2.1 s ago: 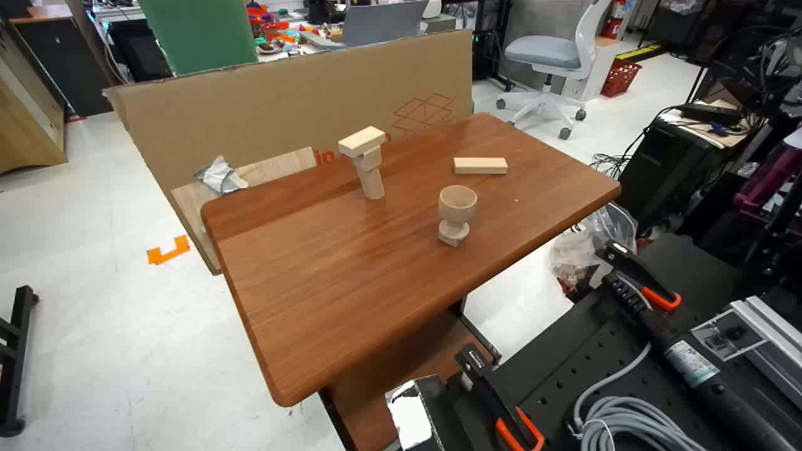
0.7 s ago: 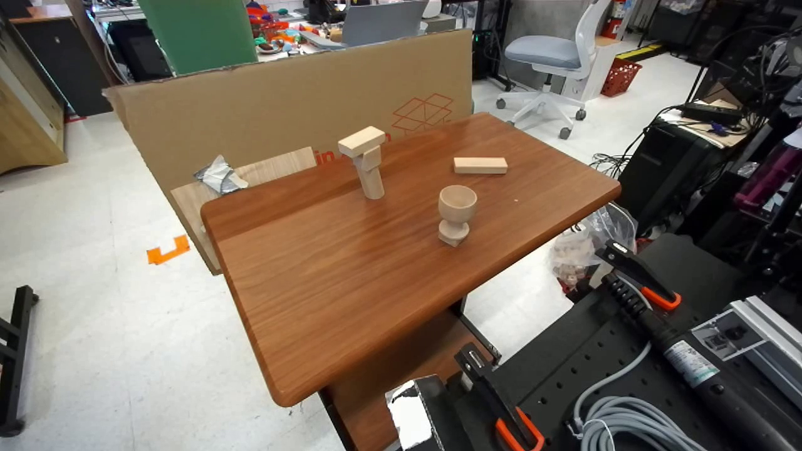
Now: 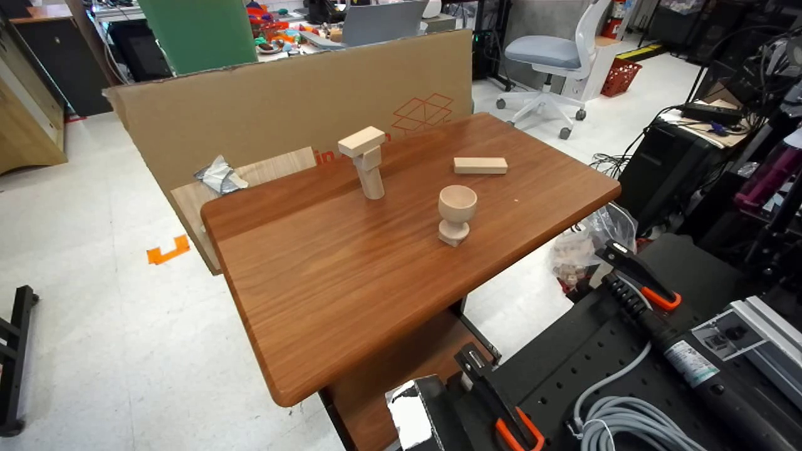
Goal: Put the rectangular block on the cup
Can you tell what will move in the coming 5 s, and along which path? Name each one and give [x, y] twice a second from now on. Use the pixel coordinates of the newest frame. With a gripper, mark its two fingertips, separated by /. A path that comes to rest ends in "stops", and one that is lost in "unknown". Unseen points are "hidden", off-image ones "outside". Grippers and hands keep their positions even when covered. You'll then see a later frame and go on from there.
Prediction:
long rectangular wooden block: [480, 165] [480, 165] [480, 165] [480, 165] [480, 165] [480, 165] [480, 165] [480, 165] [480, 165] [480, 164] [460, 122]
gripper: outside outside/[509, 13] [527, 35]/[526, 58] [526, 49]/[529, 74] [499, 64]/[492, 85] [489, 100]/[476, 121] [502, 127]/[496, 150] [502, 136]/[498, 159] [490, 148]/[487, 171] [488, 156]/[488, 171] [484, 146]/[484, 155]

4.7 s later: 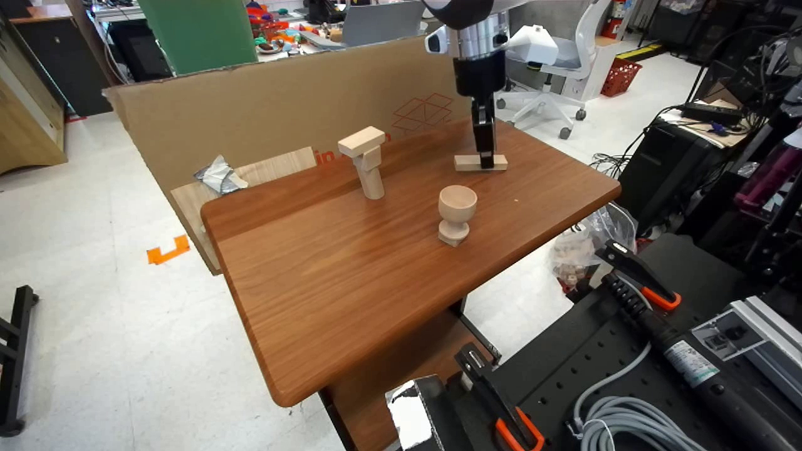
long rectangular wooden block: [481, 163] [450, 102] [434, 54] [454, 60] [470, 106] [491, 143] [503, 164] [495, 174] [476, 180] [469, 188] [465, 190]
gripper: [488, 156]/[489, 168] [470, 126]/[468, 135] [441, 48]/[436, 58] [470, 58]/[468, 70] [478, 100]/[482, 114] [501, 136]/[509, 151] [513, 155]/[522, 171] [503, 164]/[512, 179] [481, 171]/[489, 185] [478, 178]/[484, 192] [468, 169]/[479, 193]

